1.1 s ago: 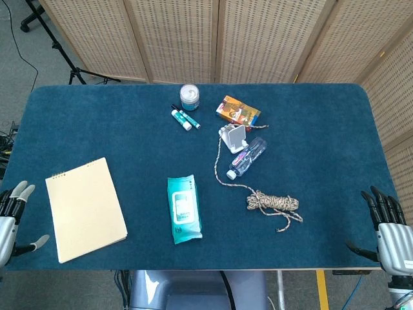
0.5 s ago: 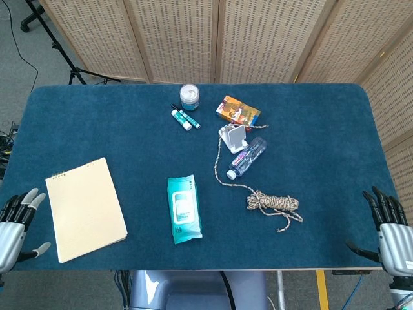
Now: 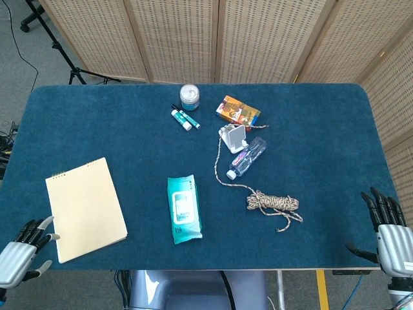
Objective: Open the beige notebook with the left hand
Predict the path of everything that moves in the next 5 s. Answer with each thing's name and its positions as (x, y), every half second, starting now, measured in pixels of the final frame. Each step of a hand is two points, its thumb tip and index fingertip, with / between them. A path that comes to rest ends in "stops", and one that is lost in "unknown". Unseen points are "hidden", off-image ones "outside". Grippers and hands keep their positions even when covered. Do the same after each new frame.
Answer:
beige spiral notebook: (85, 209) (85, 209) (85, 209) (85, 209) (85, 209) (85, 209) (85, 210) (88, 212) (97, 221) (107, 230) (116, 236)
left robot hand: (51, 262)/(59, 237) (64, 262)/(73, 244) (62, 268)/(71, 250) (60, 264)/(69, 241) (61, 262)/(72, 239) (62, 260)/(71, 244) (64, 258)/(72, 246) (73, 255)/(81, 247) (93, 261)/(101, 254) (100, 254)/(108, 247) (96, 237)/(104, 228)

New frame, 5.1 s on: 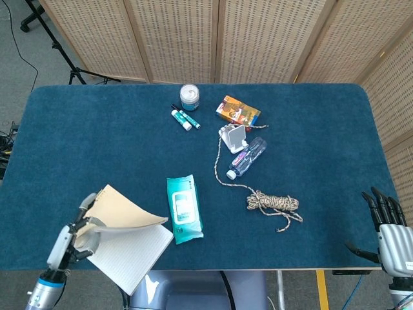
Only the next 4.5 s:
beige spiral notebook: (118, 237) (100, 222) (84, 210) (85, 210) (91, 215) (91, 215) (91, 215) (90, 215) (89, 213) (87, 212)
left robot hand: (96, 233)/(103, 225) (39, 200)/(31, 187) (8, 192)/(2, 183) (3, 183)/(1, 174) outside (72, 211)/(61, 174) (110, 236)/(116, 201) (109, 235)/(114, 203) (92, 228)/(91, 190) (81, 227)/(75, 182)

